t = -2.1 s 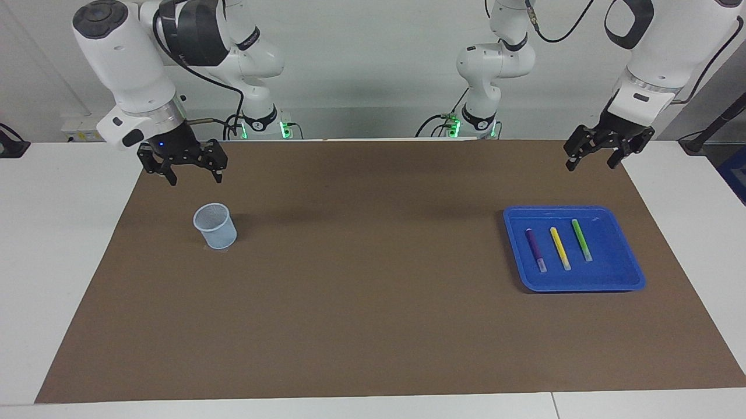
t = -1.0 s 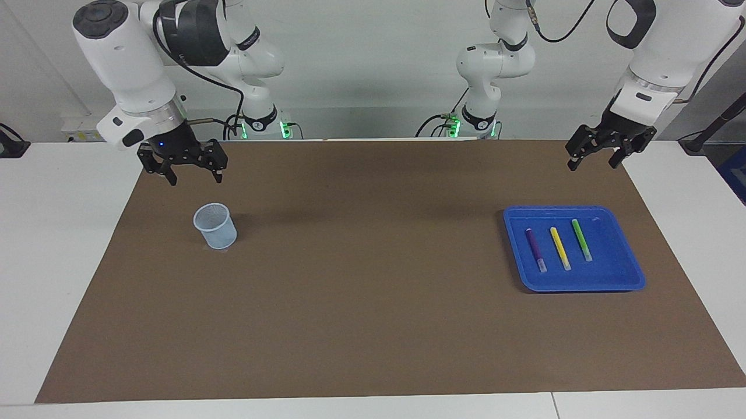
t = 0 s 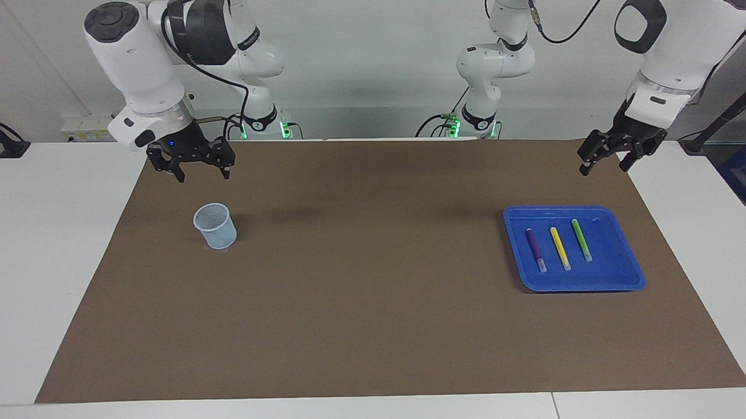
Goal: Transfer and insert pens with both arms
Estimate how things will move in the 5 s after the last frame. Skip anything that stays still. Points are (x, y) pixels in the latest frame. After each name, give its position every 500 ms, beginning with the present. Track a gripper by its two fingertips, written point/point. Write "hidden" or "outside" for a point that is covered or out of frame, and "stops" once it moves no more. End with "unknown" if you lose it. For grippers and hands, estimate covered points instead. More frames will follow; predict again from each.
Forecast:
robot's left gripper: (585, 172)/(623, 168) (567, 177)/(601, 173) (552, 195)/(584, 191) (545, 214)/(576, 210) (541, 231)/(570, 226) (535, 249)/(564, 244) (532, 257)/(558, 253) (530, 261)/(553, 258) (535, 262)/(547, 260) (539, 261)/(544, 261) (536, 256)/(542, 255)
robot's right gripper: (184, 180)/(225, 177) (221, 177)/(261, 170) (259, 169)/(296, 159) (281, 174)/(316, 164) (303, 174)/(336, 166) (315, 171)/(348, 163) (325, 168)/(358, 158) (328, 167)/(360, 157) (333, 166)/(365, 157) (335, 165)/(367, 156) (344, 162)/(375, 154)

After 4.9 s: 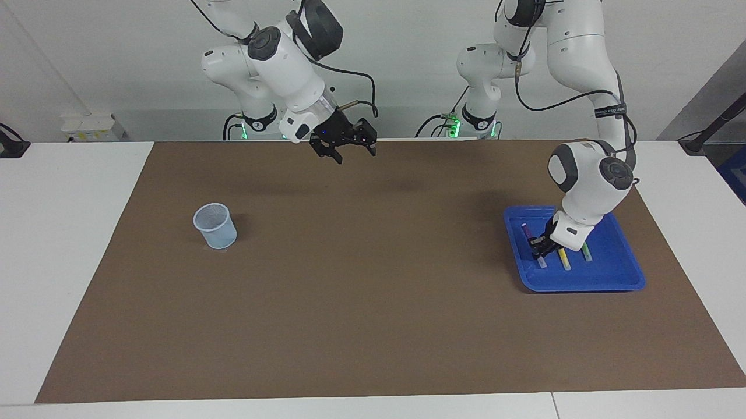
purple pen: (534, 246) (537, 240) (520, 219) (493, 209) (485, 196) (482, 182) (479, 176) stops
robot's left gripper: (536, 257)/(541, 256) (539, 245)/(544, 243) (524, 232)/(527, 228) (494, 221)/(495, 217) (488, 207)/(488, 202) (488, 192)/(487, 187) (485, 183)/(484, 178) stops
robot's right gripper: (342, 162)/(373, 154) (346, 163)/(377, 156) (360, 158)/(390, 153) (393, 152)/(420, 147) (428, 161)/(454, 157) (452, 171)/(478, 166) (458, 176)/(483, 172) (466, 167)/(491, 163) (466, 169)/(488, 166) (474, 170)/(483, 169) (476, 170)/(481, 169)

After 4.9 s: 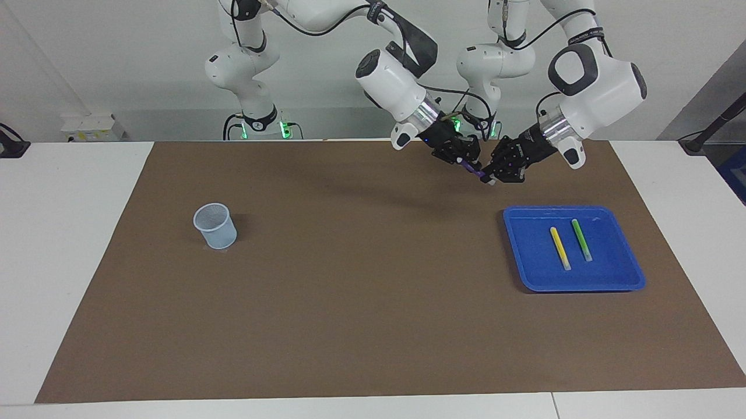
purple pen: (477, 172) (476, 174) (461, 174) (383, 170) (304, 175) (242, 193) (221, 203) (220, 219) (217, 229) stops
robot's left gripper: (483, 181)/(482, 177) (481, 184)/(478, 169) (486, 184)/(483, 161) (506, 183)/(514, 171) (526, 183)/(546, 178) (539, 180)/(564, 176) (548, 188)/(573, 184) (550, 209)/(576, 204) (549, 225)/(576, 220) (548, 240)/(575, 237) (553, 248)/(580, 244)
robot's right gripper: (476, 170)/(481, 169) (474, 172)/(480, 171) (462, 175)/(468, 174) (394, 174)/(401, 172) (292, 174)/(299, 171) (229, 198)/(234, 193) (218, 202)/(223, 197) (207, 209)/(211, 203) (198, 215)/(216, 194) (215, 203)/(241, 178) (250, 171)/(282, 150)

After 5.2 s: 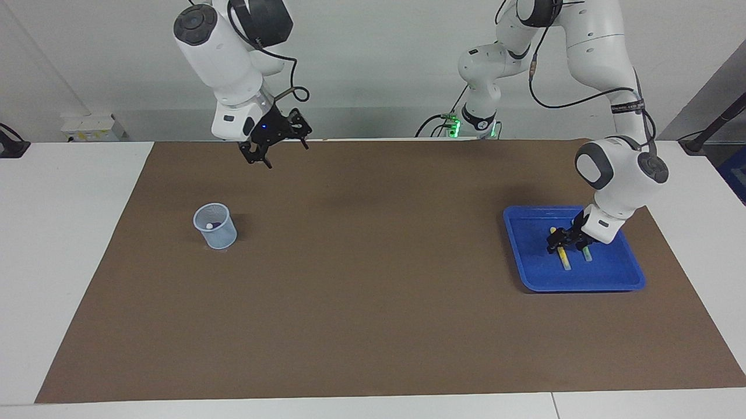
yellow pen: (561, 249) (561, 249) (560, 249) (559, 247) (557, 234) (547, 211) (533, 200) (506, 173) (482, 148) (471, 138) (465, 134)
robot's left gripper: (552, 251)/(578, 248) (552, 256)/(573, 253) (558, 257)/(565, 256) (558, 256)/(565, 255) (559, 243)/(565, 242) (548, 220)/(552, 216) (531, 207)/(533, 201) (508, 179)/(507, 173) (485, 157)/(484, 151) (469, 146)/(468, 140) (466, 144)/(465, 138)
robot's right gripper: (270, 166)/(304, 148) (298, 157)/(332, 145) (315, 156)/(348, 146) (338, 150)/(370, 145) (342, 149)/(375, 145) (344, 148)/(375, 144) (344, 148)/(375, 144) (352, 147)/(382, 142) (396, 132)/(425, 124) (431, 128)/(459, 120) (442, 119)/(469, 110)

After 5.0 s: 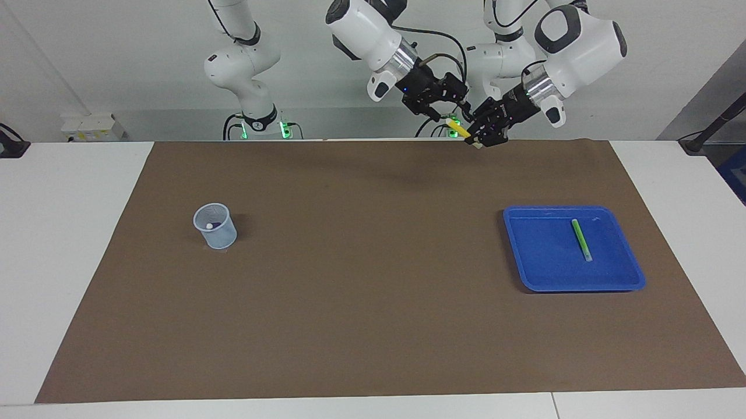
yellow pen: (465, 134) (462, 133) (462, 133) (462, 133) (462, 133) (461, 134) (427, 143) (352, 157) (276, 165) (231, 182) (212, 197)
robot's left gripper: (466, 144)/(465, 138) (464, 144)/(463, 137) (464, 142)/(463, 136) (464, 142)/(462, 136) (464, 142)/(462, 136) (462, 144)/(460, 133) (466, 145)/(463, 126) (492, 149)/(497, 135) (519, 147)/(535, 139) (549, 151)/(572, 148) (564, 172)/(589, 171)
robot's right gripper: (442, 119)/(469, 110) (446, 124)/(467, 118) (450, 133)/(466, 128) (454, 130)/(466, 126) (457, 130)/(463, 128) (456, 132)/(461, 131) (425, 148)/(431, 146) (351, 152)/(357, 149) (266, 166)/(272, 161) (224, 185)/(229, 180) (207, 198)/(211, 193)

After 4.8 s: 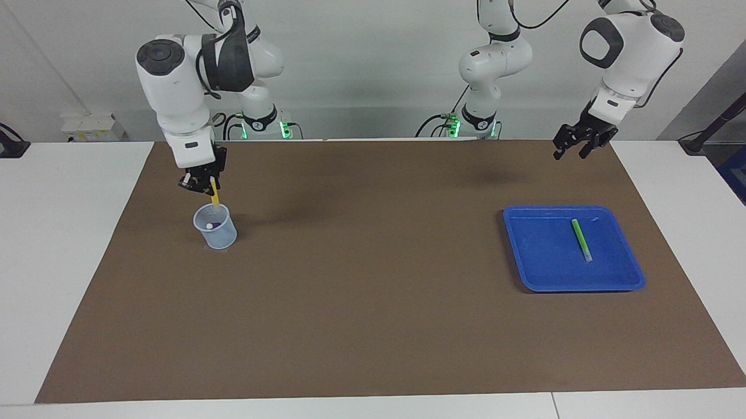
yellow pen: (214, 194) (210, 202) (211, 206) (216, 210) (217, 219) stops
green pen: (582, 240) (582, 240) (582, 240) (582, 240) (582, 240) (581, 240) (579, 239) (577, 232) (563, 214) (542, 194) (513, 174)
robot's left gripper: (561, 162)/(586, 160) (567, 188)/(591, 187) (572, 209)/(597, 208) (573, 232)/(597, 231) (574, 244)/(598, 243) (577, 250)/(591, 249) (580, 250)/(587, 249) (578, 242)/(585, 241) (567, 227)/(572, 224) (546, 206)/(549, 201) (518, 188)/(518, 182)
robot's right gripper: (207, 197)/(211, 192) (205, 200)/(209, 195) (206, 202)/(210, 198) (205, 207)/(219, 192) (238, 196)/(252, 179) (275, 185)/(291, 169) (311, 169)/(329, 158) (334, 161)/(355, 152) (339, 158)/(367, 150) (344, 154)/(371, 148) (359, 149)/(385, 148)

